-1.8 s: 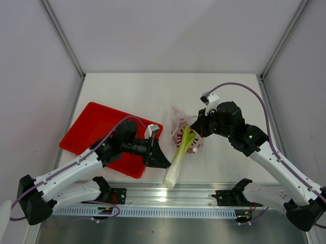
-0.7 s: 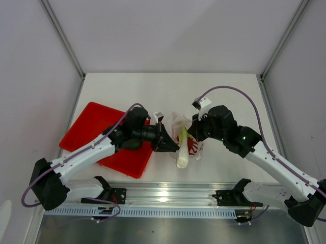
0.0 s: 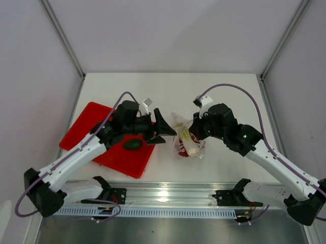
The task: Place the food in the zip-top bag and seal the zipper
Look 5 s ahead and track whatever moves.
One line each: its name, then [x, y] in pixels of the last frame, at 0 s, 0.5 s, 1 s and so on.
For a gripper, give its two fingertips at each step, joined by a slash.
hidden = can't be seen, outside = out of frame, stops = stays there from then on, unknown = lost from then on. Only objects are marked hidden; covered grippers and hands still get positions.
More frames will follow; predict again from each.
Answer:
green and white celery stalk: [188, 141] [191, 139] [193, 137] [194, 138] [195, 138] [195, 138] [195, 138] [193, 138] [192, 139] stops
dark green avocado: [132, 144] [132, 144] [132, 144] [132, 144] [132, 144] [132, 144] [131, 139] [143, 131] [169, 128] [186, 130] [187, 131]
red toy lobster: [188, 145] [192, 142] [195, 139] [196, 139] [196, 140] [196, 140] [196, 140] [193, 140] [190, 141] stops
robot's left gripper: [166, 141]/[176, 134] [140, 145]/[153, 140] [124, 151]/[138, 140] [131, 155]/[139, 139] [132, 155]/[138, 139] [132, 153]/[137, 138] [132, 150]/[136, 140] [135, 131]/[143, 124] [175, 134]/[182, 138] [186, 131]/[194, 136] [183, 130]/[193, 135]
robot's right gripper: [189, 129]/[189, 129] [196, 124]/[196, 124] [198, 124]/[198, 124] [198, 124]/[198, 124] [199, 124]/[199, 124] [200, 124]/[200, 124] [200, 124]/[200, 124] [198, 123]/[198, 123] [194, 121]/[194, 121] stops

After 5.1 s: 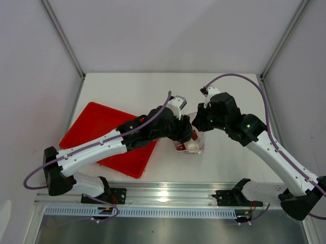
clear zip-top bag: [190, 134] [191, 134] [193, 134] [193, 134] [194, 131] [195, 127] [192, 127] [188, 133] [189, 138] [191, 139] [194, 134]
green and white celery stalk: [189, 141] [192, 141] [193, 141] [193, 141] [194, 140] [195, 136] [192, 137] [188, 141] [189, 146] [190, 149] [192, 145]
dark green avocado: [186, 131] [187, 131] [187, 132] [187, 132] [190, 128] [193, 123] [185, 128] hidden hidden [198, 132] [195, 127]
red toy lobster: [187, 141] [189, 141] [191, 142] [191, 142] [190, 141] [189, 138] [186, 140] [182, 146] [184, 143] [185, 141] [186, 139]
robot's left gripper: [181, 128]/[193, 134] [175, 128]/[193, 136] [166, 130]/[182, 138] [173, 141]/[183, 146] [183, 140]/[183, 140] [184, 134]/[184, 134] [183, 133]/[183, 133] [180, 134]/[180, 134] [184, 130]/[184, 130] [189, 118]/[189, 118] [189, 114]/[189, 114]
robot's right gripper: [193, 123]/[193, 123] [194, 123]/[194, 123] [195, 123]/[195, 123] [196, 123]/[196, 123] [198, 122]/[198, 122] [206, 115]/[206, 115] [206, 113]/[206, 113] [198, 124]/[198, 124] [193, 118]/[199, 116] [194, 134]/[206, 127] [200, 137]/[215, 132]

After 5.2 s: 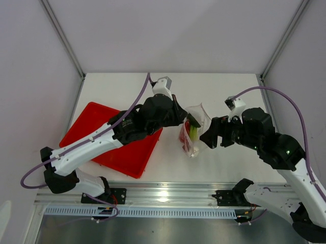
clear zip-top bag: [195, 130] [190, 128] [202, 127] [201, 131] [203, 132] [203, 133] [203, 134] [201, 135] [198, 136] [193, 152] [190, 180]
green and white celery stalk: [193, 139] [190, 139] [197, 138] [197, 143] [198, 145] [197, 146] [197, 148] [195, 149] [194, 151] [192, 167] [196, 193]
dark green avocado: [193, 120] [183, 125] [199, 119] [202, 128] [209, 132] hidden hidden hidden hidden hidden [176, 179]
red toy lobster: [187, 135] [179, 136] [191, 135] [191, 138] [196, 136] [196, 138] [194, 141] [192, 142] [190, 143] [186, 158] [186, 189]
robot's left gripper: [186, 113]/[186, 113] [189, 107]/[189, 107] [197, 108]/[197, 108] [201, 110]/[201, 110] [204, 111]/[204, 111] [206, 112]/[206, 112] [210, 115]/[210, 115] [206, 118]/[209, 118] [177, 118]/[190, 126] [166, 121]/[176, 138] [161, 133]/[164, 160]
robot's right gripper: [201, 137]/[215, 132] [201, 148]/[213, 144] [198, 151]/[210, 148] [195, 148]/[208, 145] [196, 149]/[208, 146] [191, 143]/[205, 143] [194, 135]/[207, 136] [202, 137]/[202, 137] [200, 138]/[200, 138] [190, 150]/[190, 150] [190, 175]/[190, 175]

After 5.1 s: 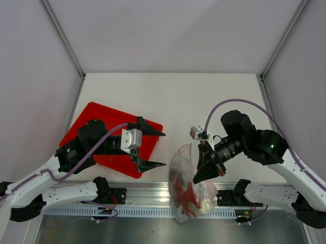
clear zip-top bag: [190, 186] [193, 196] [187, 197] [185, 191] [182, 181] [179, 170] [178, 168] [178, 168] [177, 169] [177, 169] [178, 162]
green and white celery stalk: [197, 199] [200, 208] [193, 207] [193, 200] [185, 192] [175, 182] [175, 181] [174, 181] [174, 181] [173, 181] [176, 171]
dark green avocado: [176, 179] [182, 187] [176, 190] [174, 184] [166, 185] [156, 186] [156, 185] [155, 186] [155, 187] [155, 187] [158, 176]
red toy lobster: [186, 196] [190, 208] [184, 209] [181, 198] [182, 187] [184, 173] [183, 171] [183, 172] [182, 172] [182, 173] [183, 166]
robot's left gripper: [167, 136]/[167, 162] [184, 154]/[170, 176] [187, 166]/[170, 184] [184, 173]/[182, 175] [186, 160]/[186, 160] [185, 150]/[185, 150] [183, 149]/[183, 149] [182, 150]/[182, 150] [182, 152]/[182, 152] [182, 153]/[182, 153] [174, 146]/[175, 149]
robot's right gripper: [193, 181]/[193, 181] [194, 197]/[194, 197] [188, 197]/[188, 197] [186, 189]/[186, 189] [186, 177]/[191, 161] [210, 143]/[226, 136] [202, 145]/[214, 143] [197, 141]/[204, 137] [200, 136]/[203, 135] [199, 136]/[199, 136] [198, 134]/[198, 134]

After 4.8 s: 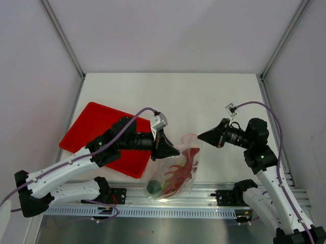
clear zip-top bag: [176, 169] [181, 145] [177, 147] [176, 149] [177, 152] [177, 151] [176, 150] [176, 150] [174, 149] [171, 151] [170, 151]
green and white celery stalk: [172, 181] [183, 148] [184, 150] [185, 151] [185, 153] [185, 151] [185, 150] [185, 151] stops
dark green avocado: [154, 187] [166, 152] [167, 151] [168, 152] stops
red toy lobster: [181, 173] [187, 151] [188, 154] [188, 156] [188, 157] [188, 154] [188, 153] [188, 153] [187, 154] stops
robot's left gripper: [179, 152]/[180, 152] [157, 128]/[167, 137] [180, 123]/[187, 146] [196, 133]/[198, 156] [192, 142]/[193, 152] [190, 145]/[190, 145] [189, 144]/[189, 144] [189, 146]/[189, 146] [184, 129]/[190, 142] [196, 133]/[198, 138] [196, 136]/[197, 138]
robot's right gripper: [198, 136]/[198, 136] [199, 133]/[199, 133] [198, 139]/[198, 139] [198, 141]/[198, 141] [199, 142]/[199, 142] [199, 139]/[199, 139] [196, 142]/[199, 138] [194, 141]/[195, 139] [193, 142]/[193, 142] stops

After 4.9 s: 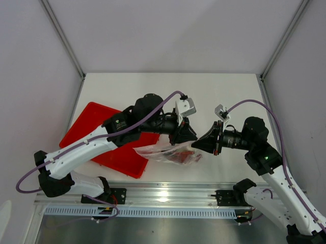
clear zip-top bag: [170, 151] [170, 151] [170, 152] [170, 152] [170, 155] [169, 156] [167, 154] [166, 152] [168, 149] [165, 149] [162, 151]
green and white celery stalk: [183, 152] [183, 152] [183, 154] [182, 152] [184, 151] [183, 151] [182, 151] [181, 150] [180, 148] [178, 147] [176, 149]
red toy lobster: [185, 156] [185, 156] [185, 157] [184, 156] [183, 156] [182, 157] [180, 156] [179, 155] [179, 152] [177, 153] [175, 155]
robot's left gripper: [196, 136]/[197, 138] [195, 138]/[196, 140] [195, 139]/[195, 139] [195, 139]/[195, 139] [192, 138]/[192, 138] [187, 139]/[187, 139] [188, 140]/[188, 140] [188, 140]/[188, 140] [185, 139]/[185, 139] [171, 143]/[171, 143] [167, 145]/[167, 145]
robot's right gripper: [192, 144]/[192, 144] [192, 144]/[192, 144] [191, 146]/[191, 145] [190, 145]/[190, 145] [191, 142]/[191, 142] [190, 141]/[190, 141] [185, 147]/[185, 145] [183, 146]/[183, 146] [185, 140]/[185, 140] [188, 137]/[188, 137] [185, 143]/[186, 138]

